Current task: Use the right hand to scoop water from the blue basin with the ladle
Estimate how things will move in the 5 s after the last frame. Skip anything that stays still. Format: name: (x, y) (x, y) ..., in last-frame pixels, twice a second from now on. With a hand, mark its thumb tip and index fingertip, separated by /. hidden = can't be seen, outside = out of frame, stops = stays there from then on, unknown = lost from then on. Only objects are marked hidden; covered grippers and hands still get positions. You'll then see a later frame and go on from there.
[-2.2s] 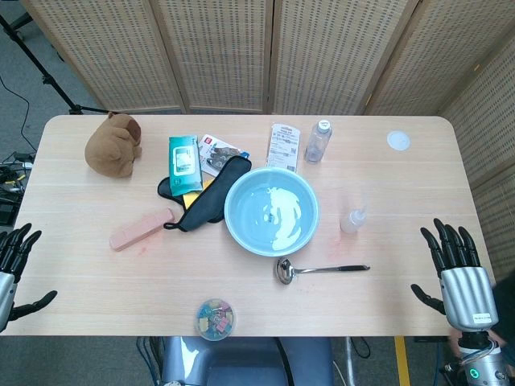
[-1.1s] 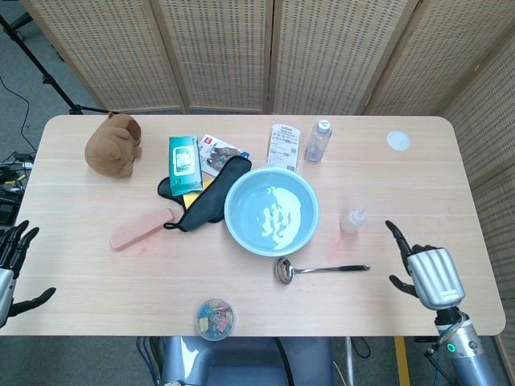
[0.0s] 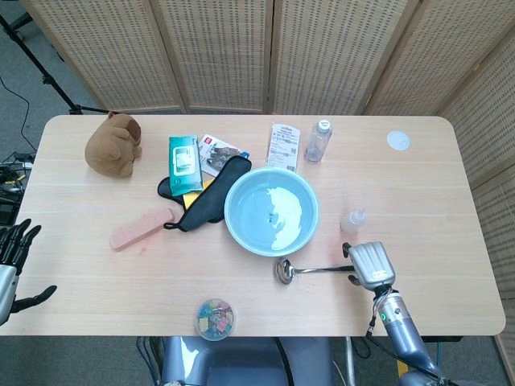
steel ladle with black handle: (321, 270) (321, 270) (321, 270) (321, 270) (321, 270) (321, 270) (322, 271) (321, 272) (317, 272) (299, 236) (306, 193)
right robot hand: (349, 277)/(345, 255) (347, 272)/(343, 260) (344, 272)/(341, 262) (343, 272)/(340, 263) (345, 271)/(341, 265) (345, 270)/(342, 264) (347, 269)/(344, 264) (348, 270)/(346, 264) (343, 269)/(341, 261) (328, 231)/(325, 223) (330, 190)/(328, 181)

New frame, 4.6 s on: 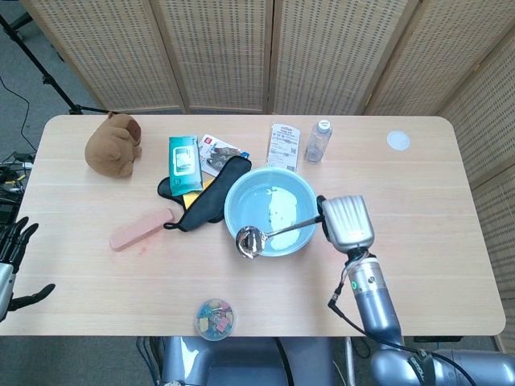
steel ladle with black handle: (295, 227) (308, 185) (311, 183) (309, 182) (308, 185) (308, 194) (302, 205) (301, 217) (301, 211) (304, 203) (306, 197)
right robot hand: (324, 222)/(321, 213) (332, 183)/(330, 173) (327, 180)/(326, 170) (322, 179)/(319, 169) (319, 182)/(315, 173) (317, 192)/(314, 184) (311, 205)/(308, 198) (315, 216)/(313, 207) (319, 210)/(318, 200) (322, 202)/(321, 193) (324, 196)/(323, 187)

